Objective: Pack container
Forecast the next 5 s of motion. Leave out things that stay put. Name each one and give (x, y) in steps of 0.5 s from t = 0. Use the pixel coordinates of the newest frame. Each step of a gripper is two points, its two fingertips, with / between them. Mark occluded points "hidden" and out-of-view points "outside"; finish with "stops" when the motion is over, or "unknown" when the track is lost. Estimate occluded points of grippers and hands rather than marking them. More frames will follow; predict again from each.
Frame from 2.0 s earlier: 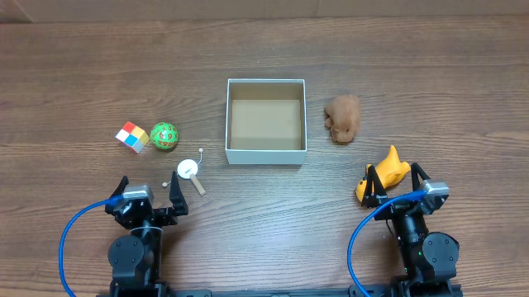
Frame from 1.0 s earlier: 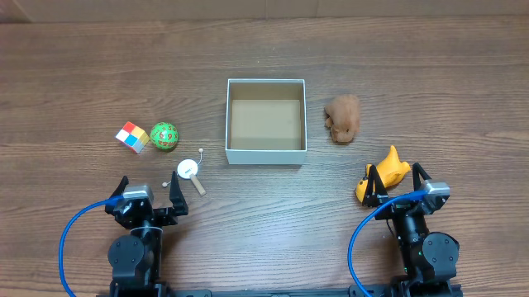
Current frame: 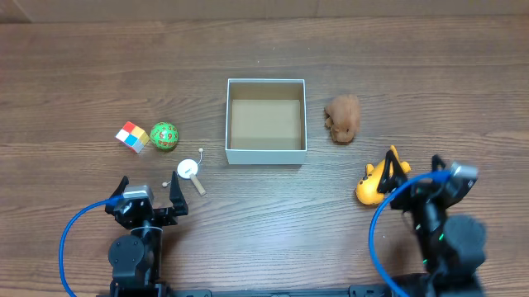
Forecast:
brown plush animal: (343, 118) (343, 118) (343, 118) (343, 118) (343, 118) (343, 118) (343, 118) (343, 118) (342, 119) (357, 80) (294, 90)
robot's right gripper: (390, 156)/(432, 160) (376, 85)/(422, 89) (351, 98)/(390, 100) (356, 103)/(374, 103) (330, 101)/(365, 96) (325, 114)/(360, 107) (328, 110)/(364, 105) (337, 109)/(369, 108) (345, 111)/(351, 111) (361, 76)/(367, 75) (292, 89)/(296, 88)

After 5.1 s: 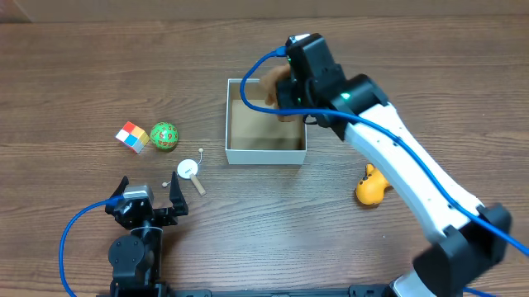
brown plush animal: (282, 92) (280, 103) (284, 114) stops
robot's right gripper: (287, 89)/(292, 88) (282, 98)/(285, 98) (285, 108)/(288, 107) (287, 103)/(290, 103) (273, 111)/(302, 104) (273, 106)/(306, 98) (352, 97)/(352, 97) (337, 129)/(337, 129) (322, 136)/(322, 136) (311, 138)/(311, 138) (356, 138)/(372, 143)

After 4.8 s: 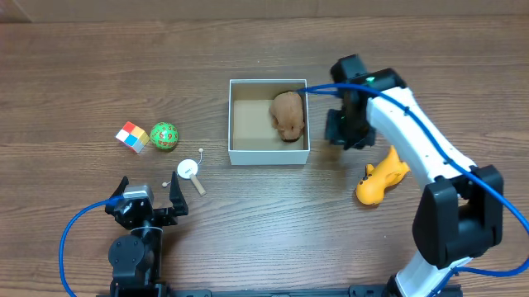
yellow toy animal: (382, 177) (382, 177) (382, 177) (382, 177) (380, 177) (359, 160) (306, 118) (269, 96) (257, 103) (253, 106) (250, 109)
robot's right gripper: (336, 142)/(346, 143) (375, 138)/(402, 149) (383, 154)/(407, 170) (375, 167)/(396, 183) (381, 176)/(384, 178) (383, 141)/(383, 141) (310, 90)/(311, 90) (271, 96)/(272, 95) (261, 101)/(261, 101) (255, 100)/(255, 100) (253, 107)/(254, 107)

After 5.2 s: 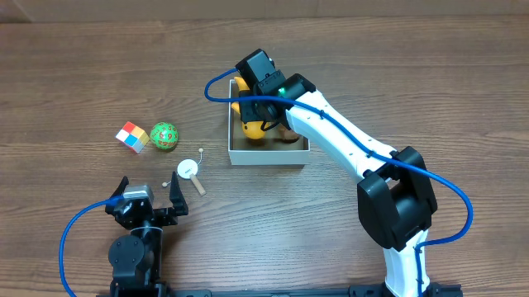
robot's left gripper: (128, 178)/(172, 174) (128, 178)/(172, 174) (128, 178)/(172, 174) (128, 178)/(172, 174) (128, 178)/(172, 174) (125, 176)/(170, 171) (114, 176)/(163, 171) (75, 119)/(135, 121) (90, 102)/(142, 121) (56, 138)/(104, 138) (81, 144)/(119, 132)
robot's right gripper: (253, 106)/(253, 106) (251, 105)/(252, 105) (241, 106)/(261, 104) (273, 104)/(295, 104) (392, 73)/(432, 92) (401, 76)/(442, 97) stops

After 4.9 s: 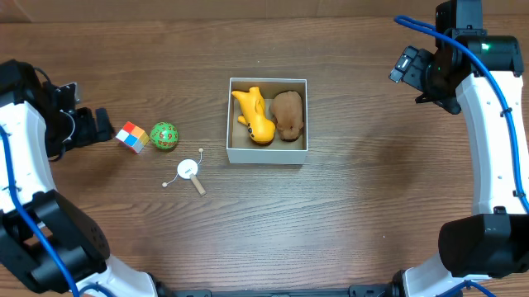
multicoloured puzzle cube: (132, 137) (132, 137) (132, 137) (132, 137) (133, 137) (133, 138) (133, 138) (131, 136) (126, 125) hidden hidden
robot's left gripper: (75, 146)/(114, 134) (86, 150)/(121, 130) (109, 134)/(145, 114) (110, 137)/(141, 110) (119, 151)/(147, 125) (118, 150)/(143, 122) (127, 151)/(143, 132) (127, 147)/(139, 133) (118, 129)/(132, 117) (124, 101)/(141, 90) (182, 75)/(202, 68)

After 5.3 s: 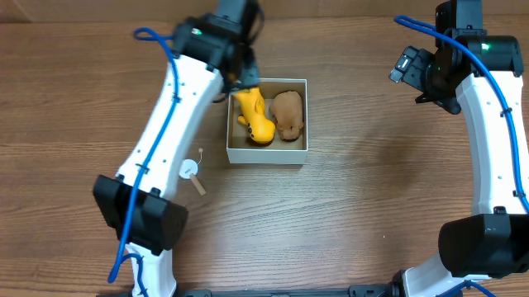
multicoloured puzzle cube: hidden hidden (274, 107) (276, 121) (276, 130) (276, 137) (278, 141) (281, 142) stops
robot's left gripper: (226, 83)/(247, 79) (260, 95)/(281, 94) (265, 107)/(285, 106) (269, 122)/(288, 121) (271, 128)/(291, 129) (267, 138)/(285, 138) (262, 137)/(290, 137) (243, 110)/(274, 110) (195, 94)/(233, 87) (142, 156)/(189, 139) (132, 145)/(167, 120)

